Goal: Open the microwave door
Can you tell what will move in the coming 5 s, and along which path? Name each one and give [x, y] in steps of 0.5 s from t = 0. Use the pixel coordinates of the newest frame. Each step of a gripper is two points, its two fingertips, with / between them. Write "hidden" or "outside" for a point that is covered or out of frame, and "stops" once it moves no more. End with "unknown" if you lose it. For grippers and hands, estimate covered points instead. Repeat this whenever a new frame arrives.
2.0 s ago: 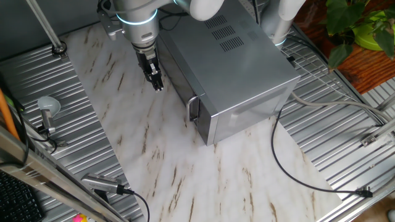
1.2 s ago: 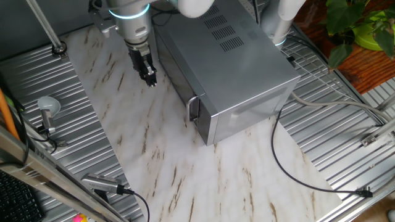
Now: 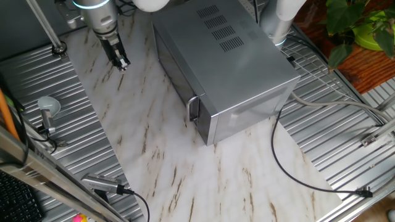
black robot gripper: [121, 70]/[126, 68] [121, 70]/[126, 68] [133, 73]/[138, 71] [145, 76]/[150, 75] [146, 76]/[151, 75] [139, 74]/[144, 72] [141, 73]/[145, 71] [152, 76]/[157, 75] [164, 88]/[169, 86] [170, 98]/[174, 96] [172, 99]/[177, 97]

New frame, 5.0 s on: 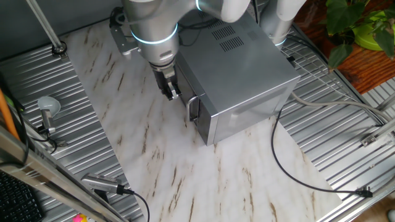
black robot gripper: [172, 99]/[177, 97] [173, 99]/[178, 97] [177, 103]/[182, 101] [182, 108]/[187, 106] [186, 109]/[191, 107] [190, 108]/[195, 106] stops

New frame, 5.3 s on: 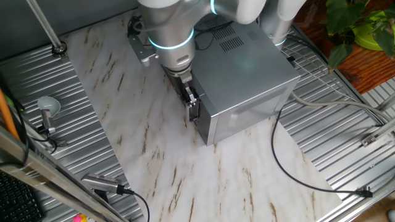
black robot gripper: [190, 107]/[195, 105] [187, 110]/[192, 108] [184, 113]/[189, 111] [181, 114]/[186, 113] [180, 115]/[185, 113] [178, 111]/[183, 109] [182, 101]/[187, 99] [187, 92]/[192, 89] [196, 89]/[201, 87] stops

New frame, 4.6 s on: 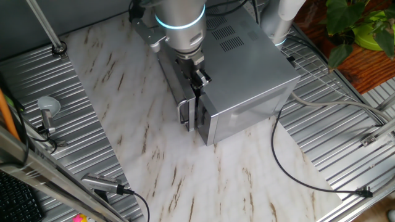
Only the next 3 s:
silver microwave door: [173, 78] [172, 79] [165, 81] [158, 82] [155, 82] stops
black robot gripper: [199, 88]/[204, 86] [196, 89]/[201, 87] [185, 93]/[190, 91] [170, 101]/[175, 98] [165, 102]/[170, 99] [169, 105]/[174, 103] [170, 127]/[175, 125]

